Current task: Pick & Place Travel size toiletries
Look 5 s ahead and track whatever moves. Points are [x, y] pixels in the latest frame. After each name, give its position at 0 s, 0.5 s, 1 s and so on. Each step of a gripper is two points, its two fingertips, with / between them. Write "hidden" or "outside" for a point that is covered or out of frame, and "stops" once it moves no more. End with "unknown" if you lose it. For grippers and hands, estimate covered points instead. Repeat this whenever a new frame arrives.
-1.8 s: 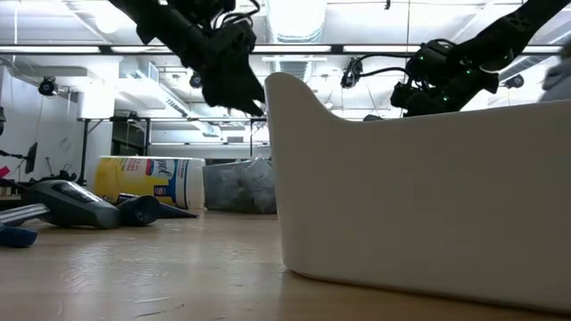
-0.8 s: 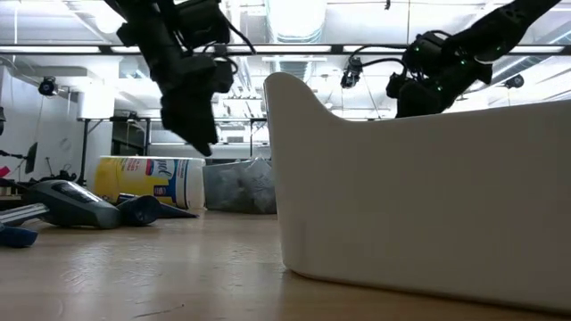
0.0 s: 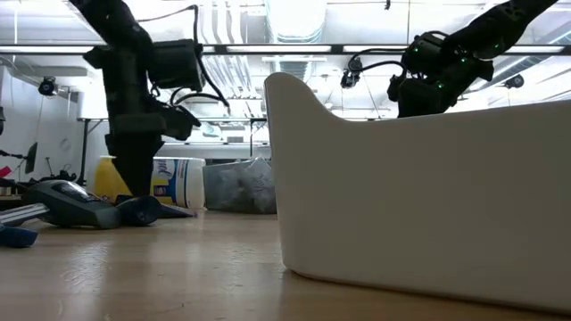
dark squeeze tube: [157, 206] [182, 206] [206, 207] [208, 207] [216, 208] [229, 207] [245, 197] [277, 152] [308, 101] [321, 81] [332, 71]
robot's left gripper: [141, 197]/[145, 198] [140, 214]/[145, 215] [189, 180]/[182, 185] [208, 187]/[185, 200] [206, 205]/[189, 215] [204, 205]/[201, 206] [202, 205]/[199, 206] [247, 155]/[243, 152] [287, 113]/[286, 107] [301, 93]/[302, 81] [310, 80]/[312, 68]
robot's right gripper: [385, 143]/[389, 151] [385, 143]/[389, 151] [387, 128]/[389, 135] [391, 113]/[392, 120] [391, 113]/[393, 119] [392, 114]/[393, 118] [394, 116]/[394, 119] [399, 114]/[399, 115] [389, 96]/[387, 101] [379, 81]/[367, 87] [374, 60]/[359, 64]

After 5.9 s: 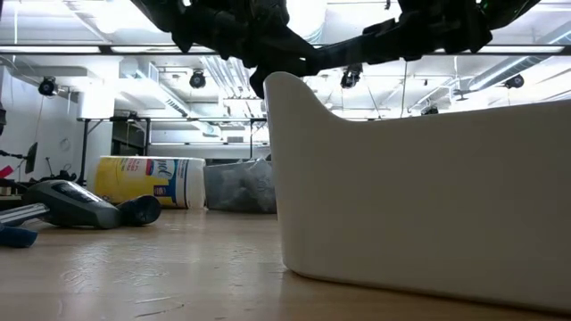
dark squeeze tube: [350, 53] [375, 68] [400, 83] [415, 96] [427, 109] [439, 121] [439, 126] [438, 127] hidden hidden hidden
robot's left gripper: [316, 72]/[316, 57] [316, 70]/[316, 50] [290, 66]/[289, 48] [275, 95]/[273, 79] [268, 110]/[266, 94] [271, 106]/[269, 91] [276, 101]/[274, 85] [276, 101]/[273, 85] [276, 99]/[273, 84] [277, 94]/[272, 77] [277, 76]/[270, 53]
robot's right gripper: [362, 49]/[361, 49] [367, 58]/[367, 58] [405, 74]/[405, 74] [453, 78]/[453, 78] [461, 101]/[461, 101] [457, 120]/[457, 120] [452, 130]/[452, 130] [453, 129]/[452, 131] [472, 123]/[467, 133] [468, 97]/[462, 109] [447, 76]/[443, 81]

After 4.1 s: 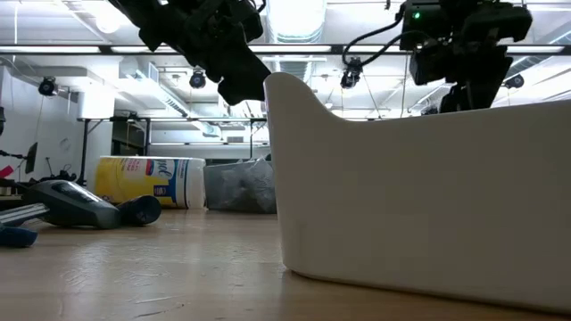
dark tube with round cap: [136, 211] [136, 211] [136, 211] [136, 211] [136, 211] [136, 211] [136, 211] [136, 211] [136, 211] [138, 211] [148, 211]
grey toiletry bottle: [71, 205] [71, 205] [71, 205] [71, 205] [71, 205] [71, 205] [71, 205] [71, 205] [71, 205] [59, 206] [61, 206]
robot's left gripper: [276, 99]/[273, 83] [276, 91]/[271, 73] [276, 77]/[268, 53] [265, 89]/[258, 65] [241, 112]/[231, 91] [225, 124]/[211, 108] [201, 141]/[184, 126] [136, 183]/[103, 172] [162, 200]/[131, 199] [163, 218]/[135, 222] [173, 216]/[157, 220]
robot's right gripper: [478, 119]/[472, 131] [471, 93]/[465, 104] [447, 84]/[443, 88] [438, 98]/[434, 102] [447, 70]/[437, 76] [473, 26]/[457, 36] [446, 73]/[438, 80] [440, 101]/[434, 109] [439, 103]/[434, 111] stops

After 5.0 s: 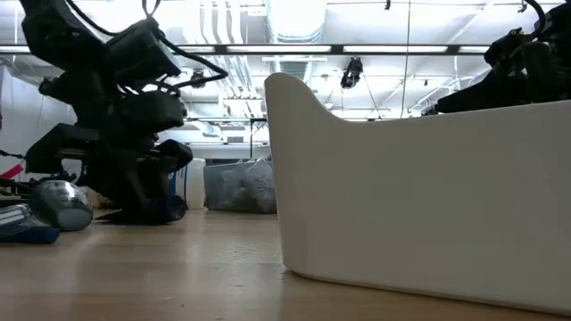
dark tube with round cap: [148, 211] [191, 147] [234, 83] [281, 36] [355, 21] [454, 29] [504, 59] [501, 82] [497, 106] hidden hidden
robot's left gripper: [173, 216]/[157, 220] [245, 131]/[237, 129] [265, 74]/[259, 71] [297, 24]/[293, 19] [368, 21]/[368, 17] [472, 14]/[477, 10] [529, 39]/[538, 39] [497, 109]/[503, 116] [500, 109]/[506, 115] [499, 111]/[505, 118] [491, 88]/[503, 96]

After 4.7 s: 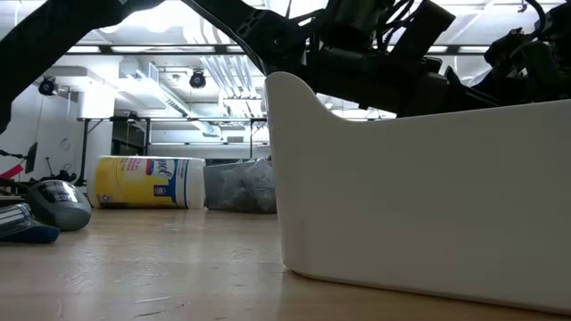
grey toiletry bottle: [59, 206] [59, 206] [59, 206] [59, 206] [59, 206] [59, 206] [59, 206] [59, 206] [66, 206] [77, 206] [88, 207]
robot's left gripper: [497, 109]/[506, 119] [491, 84]/[503, 89] [465, 45]/[469, 45] [378, 50]/[376, 48] [280, 55]/[269, 45] [214, 81]/[183, 74] [134, 139]/[91, 137] [135, 157]/[102, 166] [123, 162]/[79, 172] [105, 170]/[43, 175] [84, 208]/[17, 211]

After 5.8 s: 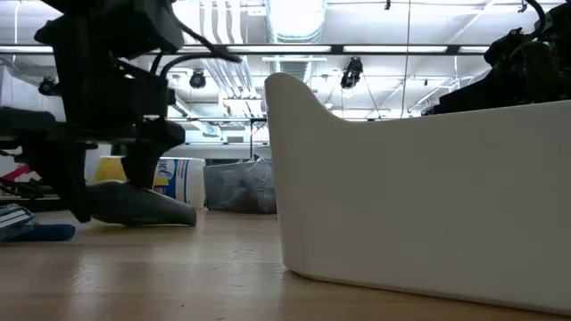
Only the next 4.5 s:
grey toiletry bottle: [136, 205] [206, 149] [277, 93] [338, 72] [374, 107] hidden hidden hidden hidden hidden
white plastic bin: [421, 196] [421, 196] [421, 196] [421, 196] [421, 196] [421, 196] [421, 196] [421, 196] [412, 172] [397, 131]
robot's left gripper: [146, 205]/[92, 217] [164, 208]/[130, 217] [289, 99]/[280, 98] [325, 88]/[329, 86] [363, 118]/[371, 121] [366, 143]/[376, 148] [356, 124]/[363, 127] [355, 79]/[349, 79] [352, 84]/[352, 84] [300, 139]/[300, 139]

